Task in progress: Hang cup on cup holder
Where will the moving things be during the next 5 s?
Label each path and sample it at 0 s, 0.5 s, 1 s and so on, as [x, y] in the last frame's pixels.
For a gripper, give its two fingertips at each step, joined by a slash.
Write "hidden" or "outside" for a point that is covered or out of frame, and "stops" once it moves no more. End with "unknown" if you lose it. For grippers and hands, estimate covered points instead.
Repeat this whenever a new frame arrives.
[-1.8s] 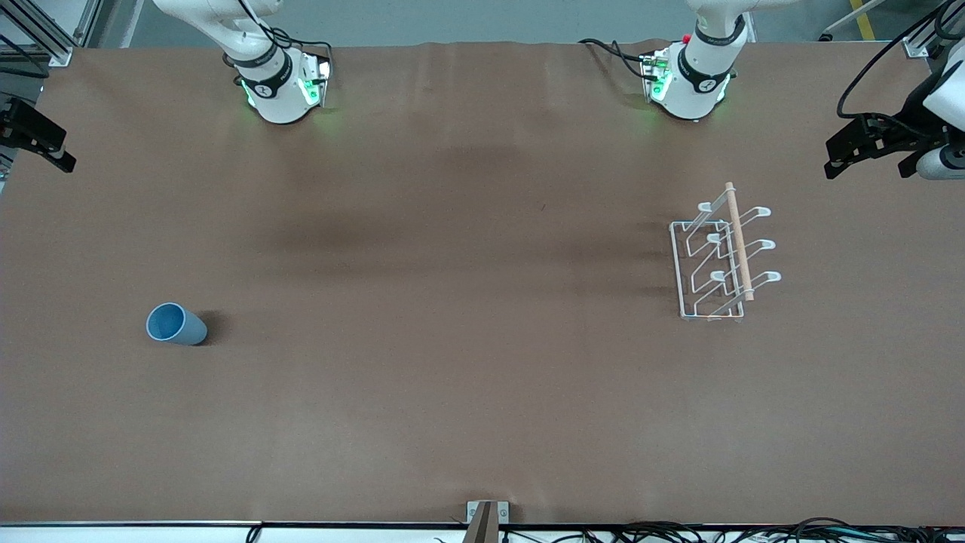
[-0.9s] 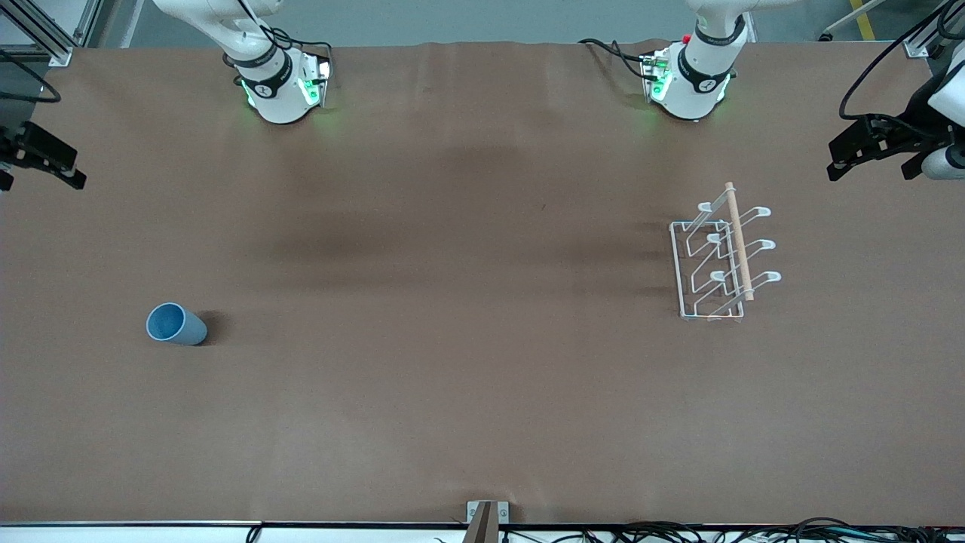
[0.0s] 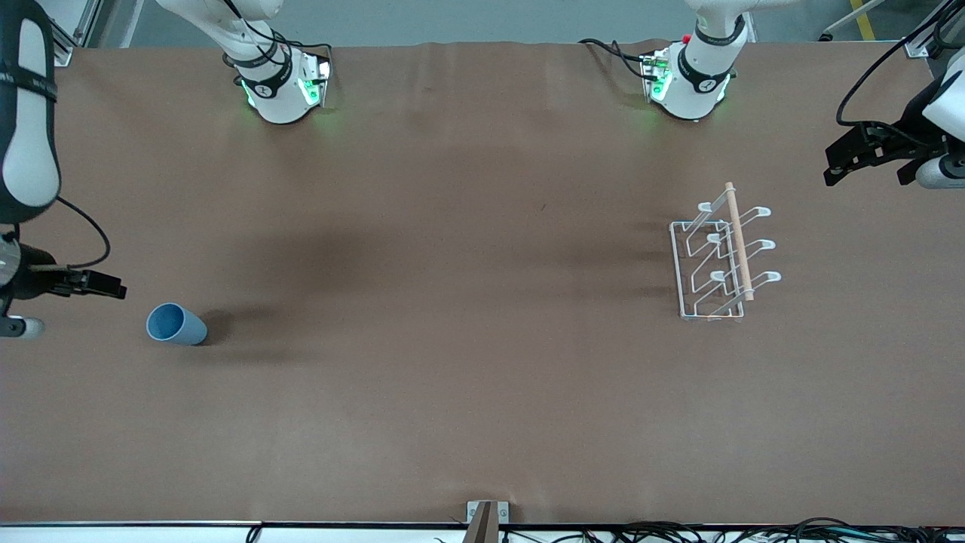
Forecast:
blue cup: [176, 324] [176, 324] [176, 324] [176, 324] [180, 322] [204, 298] [258, 259] [322, 219] [356, 196] [390, 173] [414, 157]
robot's left gripper: [829, 181]/[897, 179] [828, 180]/[896, 179] [828, 181]/[896, 179] [825, 180]/[893, 179] [825, 180]/[893, 179] [824, 180]/[892, 180] [775, 172]/[832, 180] [630, 128]/[687, 157] [542, 66]/[586, 117] [471, 67]/[504, 123] [429, 112]/[456, 167]
robot's right gripper: [70, 290]/[120, 292] [97, 308]/[142, 308] [124, 319]/[164, 318] [144, 319]/[172, 318] [163, 322]/[165, 322] [175, 309]/[177, 309] [247, 266]/[248, 266] [318, 222]/[319, 221] [378, 186]/[378, 185] [397, 171]/[398, 170] [408, 163]/[409, 161]

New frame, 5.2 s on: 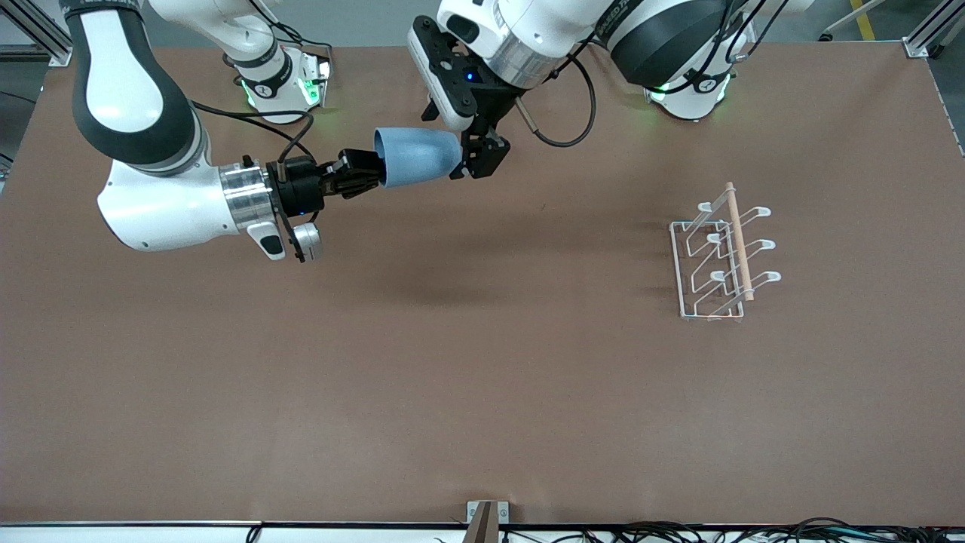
blue cup: [416, 155] [420, 153] [421, 154] [483, 195] [599, 216] [677, 239] [717, 257] [723, 268] [719, 275] [715, 280] hidden
robot's left gripper: [426, 121]/[452, 175] [420, 131]/[443, 181] [422, 149]/[438, 186] [488, 182]/[507, 216] [613, 200]/[635, 229] [717, 216]/[737, 246] [741, 232]/[755, 264] [760, 249]/[773, 281] [751, 249]/[762, 281] [749, 255]/[759, 287] [745, 253]/[760, 295]
robot's right gripper: [409, 162]/[410, 161] [414, 158]/[414, 157] [414, 162]/[415, 160] [405, 170]/[410, 158] [293, 234]/[315, 221] [174, 254]/[210, 249] [77, 259]/[136, 251] [56, 245]/[129, 233] [34, 189]/[107, 184] [24, 184]/[93, 187] [27, 183]/[94, 186]

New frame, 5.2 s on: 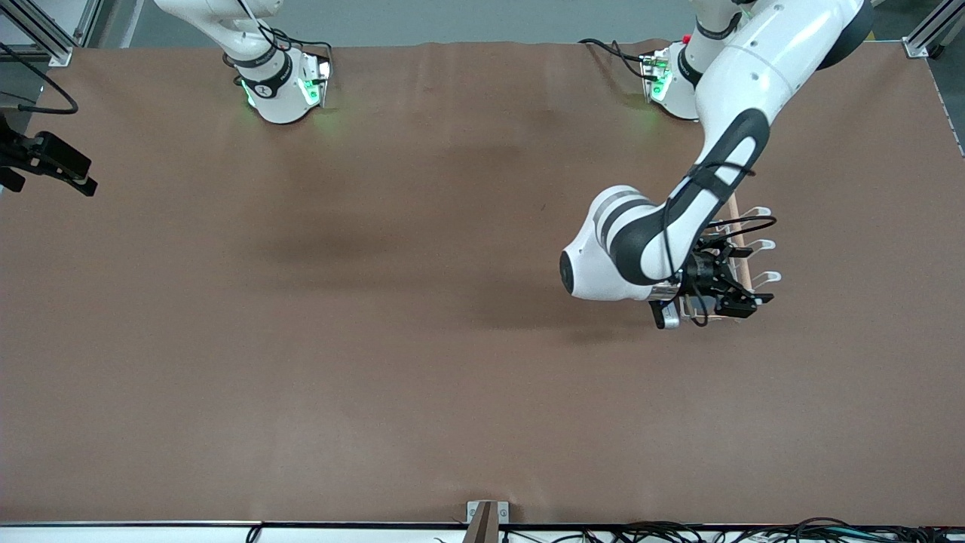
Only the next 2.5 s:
robot's left gripper: [753, 254]/[772, 296] [759, 231]/[808, 258] [726, 224]/[791, 219] [713, 220]/[783, 213] [777, 195]/[844, 183] [806, 170]/[872, 162]

